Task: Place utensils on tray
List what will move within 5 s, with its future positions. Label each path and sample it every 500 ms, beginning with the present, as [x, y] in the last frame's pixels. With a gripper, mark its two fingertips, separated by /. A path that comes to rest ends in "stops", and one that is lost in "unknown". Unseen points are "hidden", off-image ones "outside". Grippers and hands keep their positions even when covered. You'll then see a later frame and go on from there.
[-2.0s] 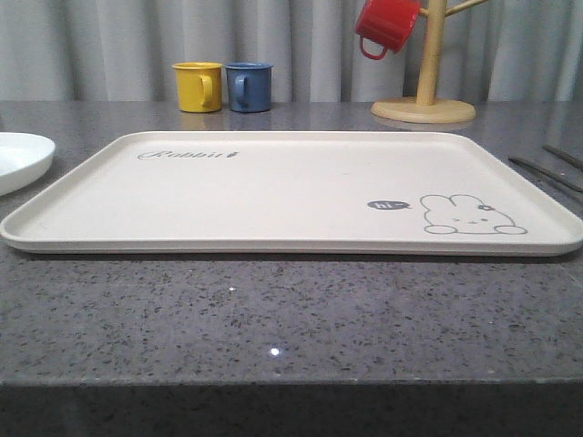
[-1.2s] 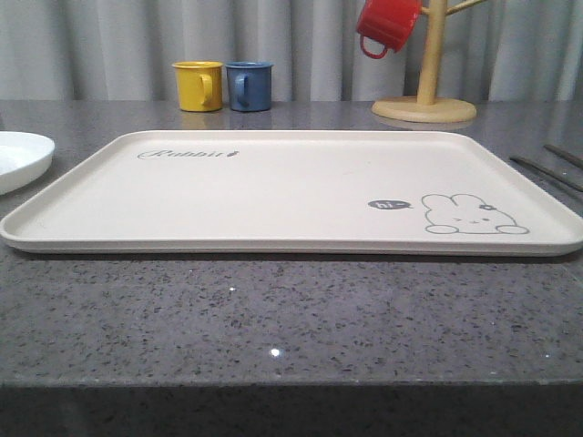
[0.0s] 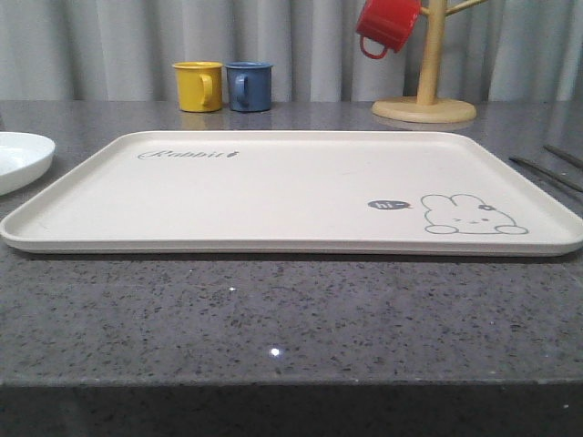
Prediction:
white plate: [16, 162] [16, 162] [16, 162] [16, 162] [46, 152] [114, 129] [185, 140] [197, 167] [199, 178] [200, 186] [200, 186]

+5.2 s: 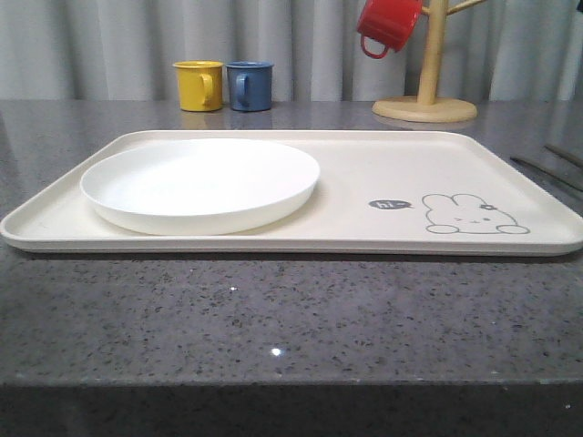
metal fork: [556, 178] [556, 178] [554, 171] [498, 163] [369, 170] [364, 189] [362, 195] stops
metal chopsticks: [569, 158] [569, 158] hidden [569, 158] [569, 158] [569, 158] [569, 158] [569, 158] [569, 158] [569, 158] [535, 127]
right gripper: outside [566, 175]/[579, 178] [560, 186]/[576, 189] [502, 171]/[516, 173] [353, 164]/[367, 166] [362, 154]/[382, 156] [375, 127]/[403, 128] outside outside outside [546, 138]/[564, 142]

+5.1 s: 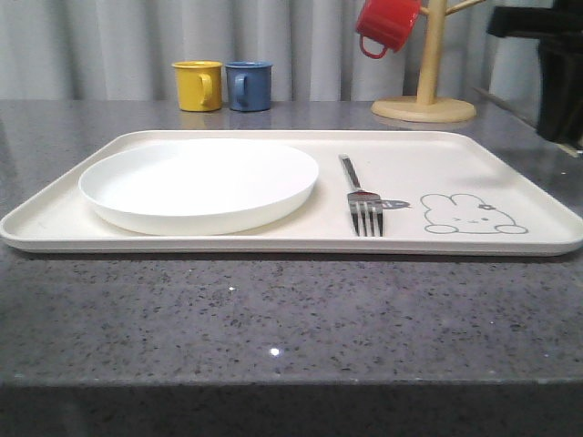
metal chopsticks: [530, 123] [425, 170] [413, 189] stops
metal spoon: hidden hidden hidden hidden hidden hidden hidden hidden [529, 135] [498, 171] [478, 194]
right gripper: [546, 138]/[564, 142] [427, 184]/[450, 188] [414, 202]/[437, 207] outside outside outside outside outside [514, 131]/[534, 133] [485, 151]/[510, 155] [466, 163]/[495, 168]

